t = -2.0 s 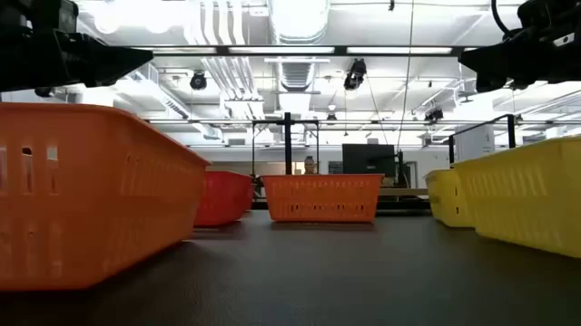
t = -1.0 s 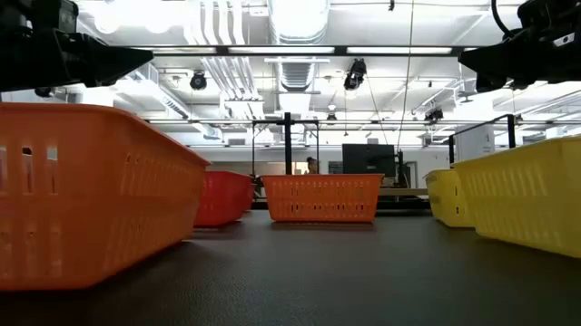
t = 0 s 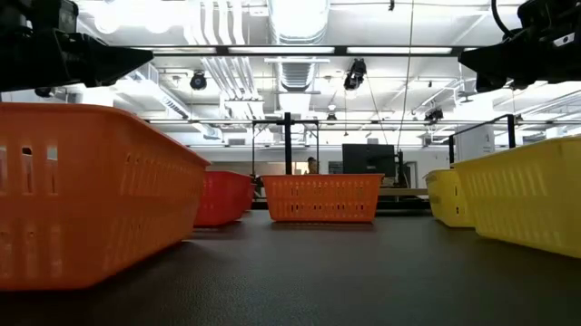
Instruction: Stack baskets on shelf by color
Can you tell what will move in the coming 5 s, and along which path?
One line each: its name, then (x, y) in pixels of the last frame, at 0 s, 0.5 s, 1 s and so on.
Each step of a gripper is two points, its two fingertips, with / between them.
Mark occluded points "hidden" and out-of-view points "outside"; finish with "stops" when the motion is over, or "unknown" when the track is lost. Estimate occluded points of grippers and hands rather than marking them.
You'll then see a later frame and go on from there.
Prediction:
left gripper: (153, 55)/(151, 57) (153, 55)/(151, 57) (153, 55)/(151, 57) (153, 55)/(151, 57) (153, 55)/(151, 57) (153, 55)/(151, 57) (153, 55)/(151, 57) (153, 55)/(151, 57) (153, 55)/(151, 57) (153, 55)/(151, 57) (148, 42)/(146, 44)
right gripper: (458, 57)/(460, 60) (458, 57)/(460, 60) (458, 57)/(460, 60) (458, 57)/(460, 60) (458, 57)/(460, 60) (458, 57)/(460, 60) (458, 57)/(460, 60) (458, 57)/(460, 60) (458, 57)/(460, 60) (458, 57)/(460, 60) (460, 30)/(461, 34)

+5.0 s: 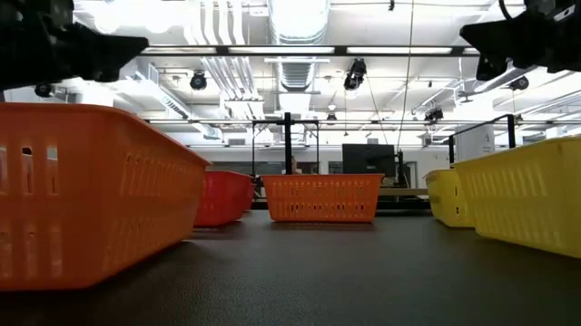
left gripper: (148, 42)/(146, 44) (135, 5)/(134, 7) (133, 0)/(133, 3) (134, 0)/(133, 3) (138, 5)/(137, 8) (137, 3)/(136, 4) (133, 0)/(132, 1) (124, 0)/(124, 0) (116, 0)/(116, 0) (111, 0)/(111, 0) (111, 0)/(111, 0)
right gripper: (460, 30)/(461, 34) (458, 25)/(460, 29) (437, 29)/(438, 33) (410, 43)/(412, 45) (377, 60)/(379, 63) (382, 83)/(372, 87) (397, 101)/(377, 105) (411, 110)/(389, 112) (425, 119)/(401, 119) (439, 131)/(412, 129) (434, 151)/(407, 149)

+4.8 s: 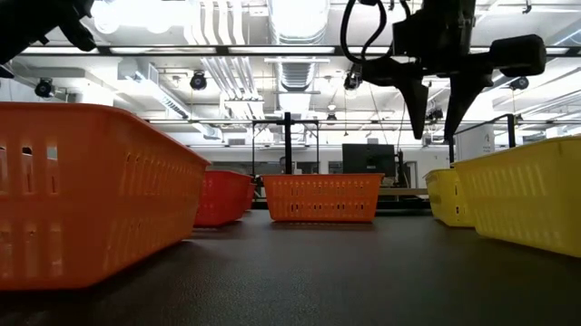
orange plastic basket: (322, 197) (322, 197) (328, 191) (359, 159) (389, 127) (390, 139) (384, 161) (381, 171) (381, 172) (370, 172) (351, 173)
left gripper: (111, 0)/(111, 0) (112, 0)/(112, 0) (112, 0)/(112, 0) (106, 0)/(106, 0) (101, 0)/(101, 0) (100, 0)/(100, 0) (100, 0)/(100, 0) (100, 0)/(100, 0) (99, 0)/(99, 0) stops
right gripper: (447, 140)/(418, 139) (414, 167)/(390, 166) (390, 182)/(370, 181) (396, 149)/(384, 147) (402, 116)/(398, 114) (395, 128)/(393, 125) (386, 150)/(385, 148) (384, 150)/(383, 148) (410, 147)/(408, 145) (410, 152)/(409, 150) (383, 155)/(382, 153)

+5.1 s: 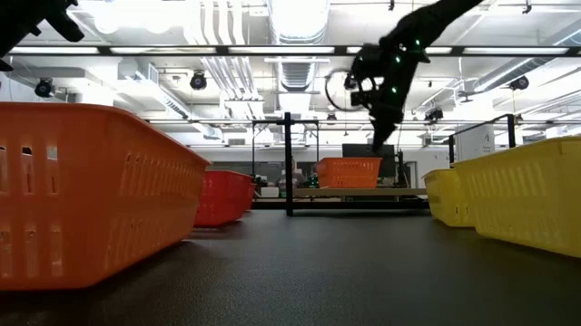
orange plastic basket: (348, 173) (348, 173) (345, 172) (341, 172) (337, 172) (336, 172) (336, 172) (333, 172) (328, 172) (322, 172) (322, 172)
right gripper: (375, 152)/(374, 150) (343, 161)/(341, 158) (325, 168)/(323, 165) (327, 170)/(325, 167) (325, 170)/(322, 167) (326, 163)/(323, 160) (352, 153)/(350, 151) (369, 162)/(367, 160) (361, 169)/(359, 166) (359, 161)/(358, 159) (370, 106)/(368, 104)

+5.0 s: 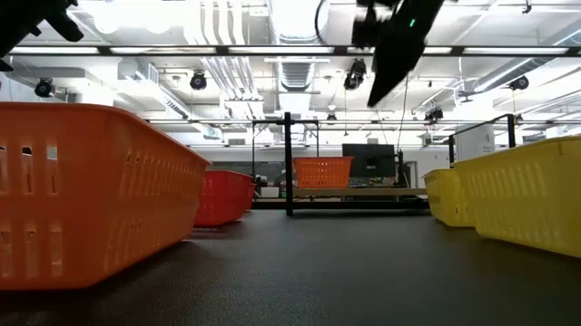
yellow plastic basket: (478, 197) (478, 197) (478, 197) (478, 197) (478, 197) (478, 197) (478, 197) (477, 196) (474, 137) (455, 113) (426, 133)
left gripper: (94, 0)/(94, 0) (94, 0)/(94, 0) (134, 0)/(134, 0) (199, 1)/(198, 2) (203, 8)/(202, 11) (210, 15)/(209, 18) stops
right gripper: (371, 107)/(369, 105) (357, 91)/(355, 88) (360, 75)/(359, 73) (415, 109)/(411, 107) (449, 122)/(444, 119) (466, 145)/(458, 143) (468, 178)/(458, 176) (460, 193)/(452, 191) (455, 123)/(449, 121) (438, 95)/(433, 93) (410, 119)/(406, 117)

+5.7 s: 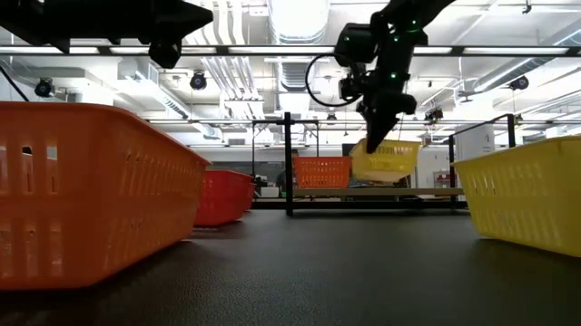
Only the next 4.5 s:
yellow plastic basket: (385, 160) (383, 170) stops
red plastic basket: (200, 198) (200, 198) (200, 198) (200, 198) (200, 198) (200, 198) (200, 198) (200, 198) (200, 198) (221, 155)
left gripper: (213, 14)/(212, 18) (213, 14)/(212, 18) (214, 15)/(213, 19) (214, 16)/(213, 20) (220, 58)/(218, 62) (231, 86)/(229, 90) (228, 76)/(226, 79) (224, 67)/(222, 71) (224, 66)/(222, 70) (225, 62)/(223, 65)
right gripper: (370, 153)/(369, 150) (367, 165)/(367, 162) (372, 148)/(370, 144) (377, 115)/(374, 112) (363, 64)/(366, 66) (362, 69)/(367, 70) (308, 93)/(291, 88) (261, 154)/(241, 146) (235, 202)/(221, 188) (236, 159)/(231, 152)

